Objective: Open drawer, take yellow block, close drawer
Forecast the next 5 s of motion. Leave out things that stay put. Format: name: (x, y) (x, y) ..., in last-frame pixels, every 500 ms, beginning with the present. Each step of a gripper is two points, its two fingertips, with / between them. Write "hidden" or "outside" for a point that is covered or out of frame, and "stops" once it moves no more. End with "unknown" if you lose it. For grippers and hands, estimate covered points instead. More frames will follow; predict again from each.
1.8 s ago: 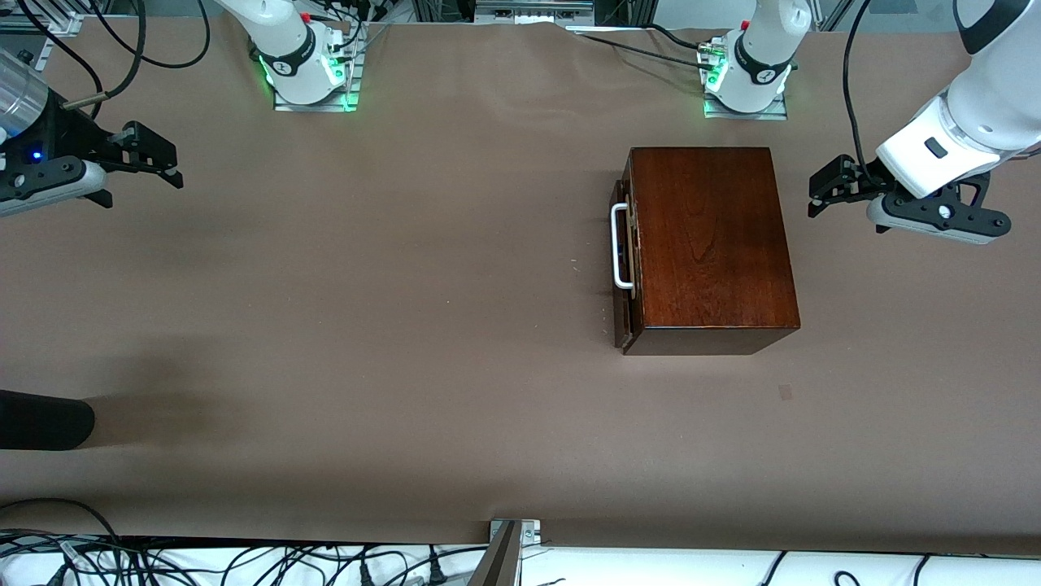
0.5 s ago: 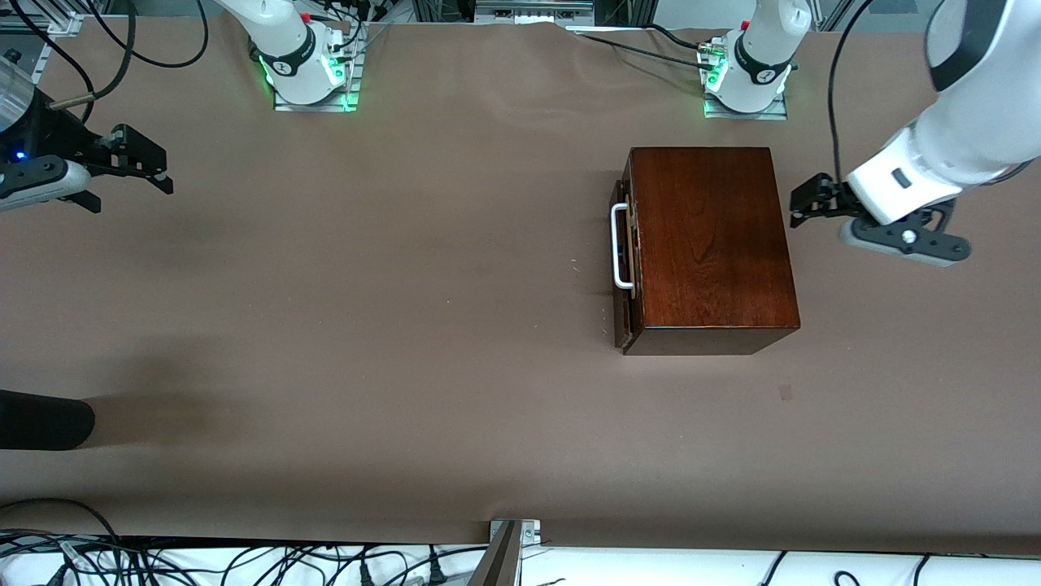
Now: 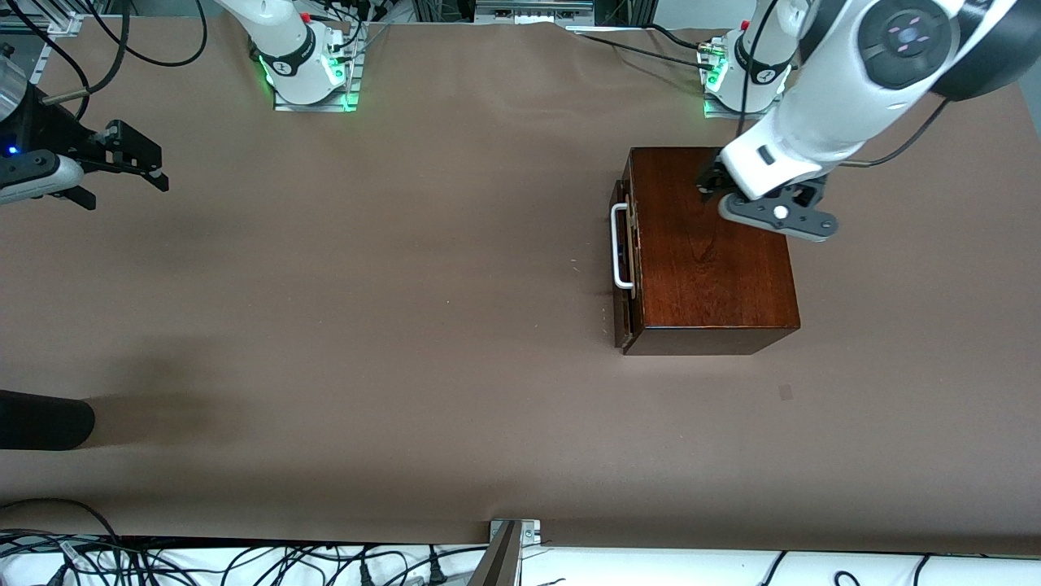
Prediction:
wooden drawer with white handle: (690, 247) (690, 247) (690, 247) (690, 247) (690, 247) (690, 247) (690, 247) (690, 247) (665, 247) (647, 247) (629, 247)
yellow block: hidden hidden hidden hidden hidden hidden hidden hidden (631, 222) (612, 222) (593, 223)
robot's left gripper: (714, 191)/(773, 206) (637, 206)/(693, 214) (587, 215)/(638, 214) (576, 236)/(624, 234) (572, 246)/(617, 241) (573, 250)/(617, 246) (575, 252)/(618, 248) (580, 258)/(623, 252) (546, 255)/(589, 246) (523, 254)/(567, 246) (505, 249)/(550, 240)

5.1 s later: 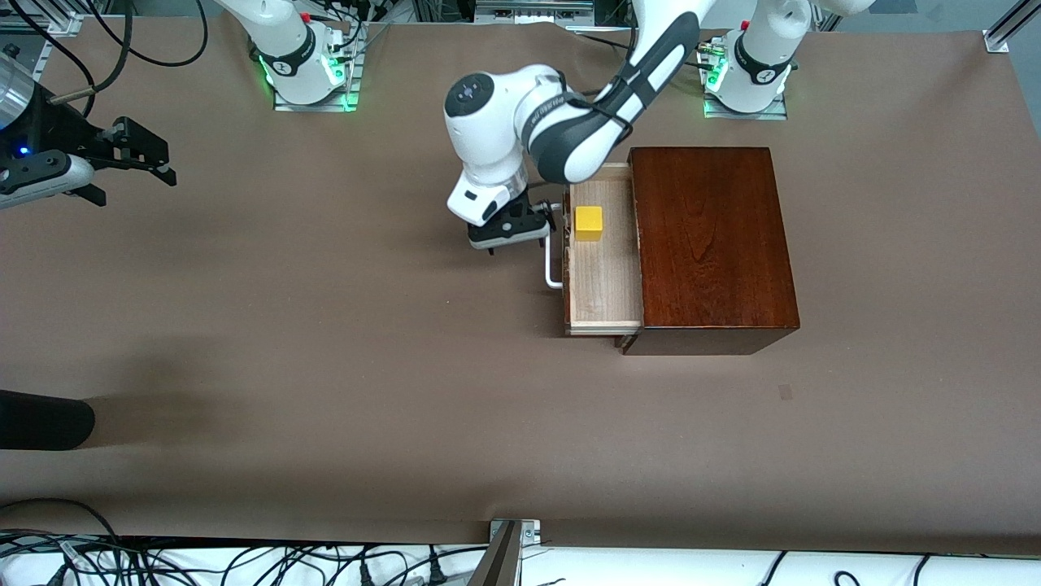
robot's left gripper: (498, 245)/(543, 236) (501, 219)/(551, 206) (586, 218)/(647, 206) (639, 219)/(704, 215) (771, 207)/(838, 215) (856, 227)/(918, 238) (859, 228)/(921, 238) stops
robot's right gripper: (107, 199)/(172, 181) (134, 199)/(197, 178) (202, 195)/(262, 166) (340, 211)/(387, 173) (452, 226)/(486, 185) (552, 224)/(570, 184) (579, 237)/(589, 199) (584, 240)/(592, 204) (582, 249)/(589, 213) (589, 245)/(593, 224) (582, 232)/(588, 210)

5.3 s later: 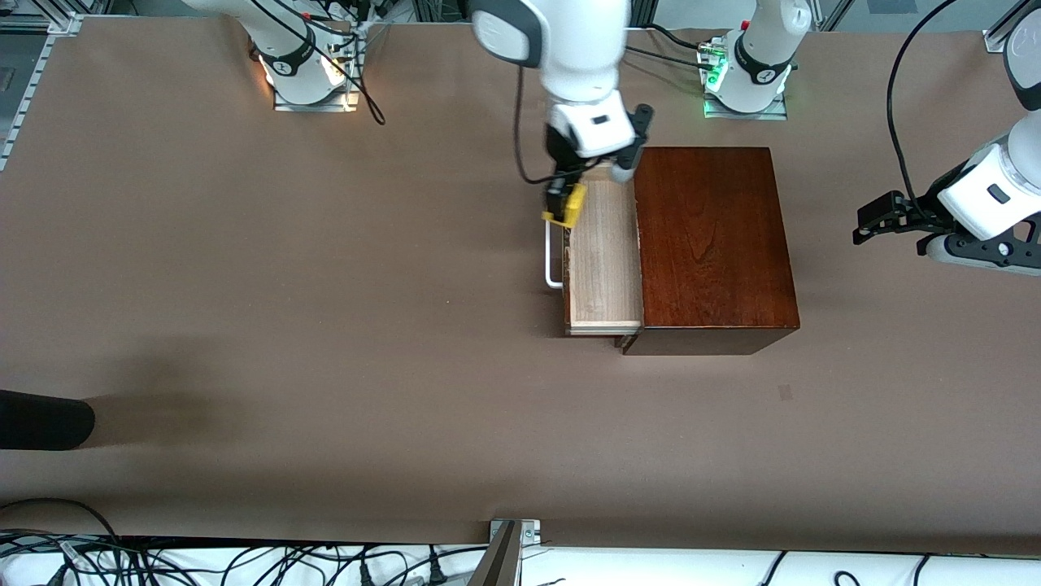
yellow block: (566, 205) (441, 246) (317, 285) (264, 285) (278, 284) (291, 283) (296, 282) stops
robot's left gripper: (862, 233)/(923, 243) (861, 234)/(923, 243) (861, 234)/(923, 243) (861, 234)/(923, 243) (861, 234)/(922, 244) (860, 234)/(922, 244) (860, 234)/(921, 244) (854, 233)/(916, 244) (813, 213)/(876, 231) (688, 154)/(735, 189) (582, 178)/(608, 224)
robot's right gripper: (560, 221)/(570, 198) (417, 266)/(445, 242) (272, 296)/(305, 278) (247, 285)/(275, 276) (267, 279)/(293, 275) (279, 284)/(303, 283) (283, 284)/(307, 284) (266, 290)/(308, 291) (230, 288)/(279, 288) (182, 269)/(240, 263) (130, 207)/(197, 195)

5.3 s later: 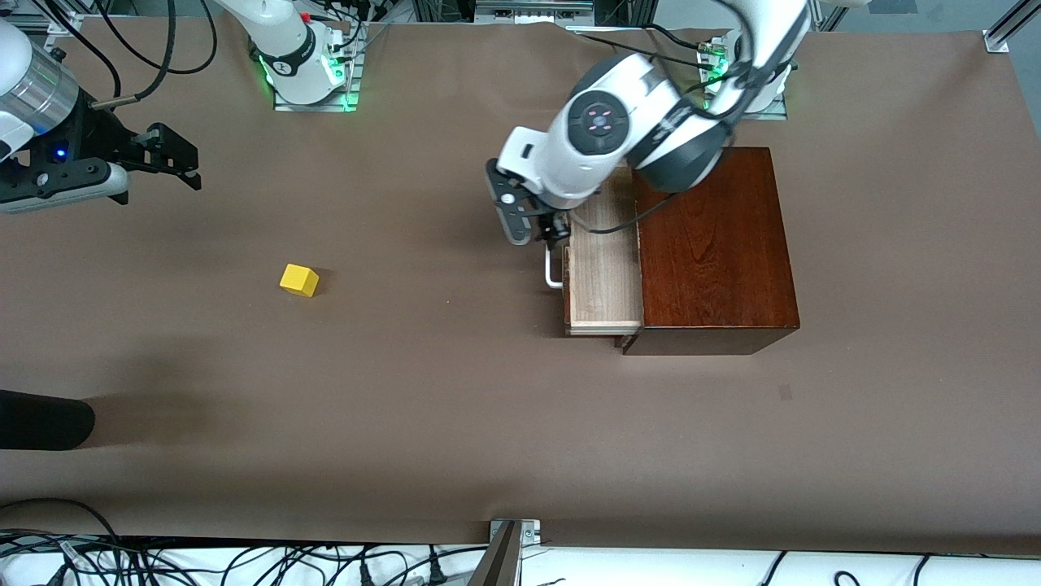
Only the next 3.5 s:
wooden drawer with white handle: (625, 247) (640, 247) (655, 247) (679, 247) (688, 247) stops
robot's left gripper: (527, 190)/(545, 236) (526, 217)/(523, 260) (561, 215)/(557, 259) (597, 219)/(596, 263) (606, 222)/(606, 267) (610, 219)/(609, 264) (618, 206)/(632, 255) (732, 212)/(779, 256)
robot's right gripper: (129, 198)/(196, 185) (119, 196)/(187, 182) (111, 187)/(181, 169) (141, 185)/(210, 164) (143, 185)/(212, 163) (140, 185)/(208, 164) stops

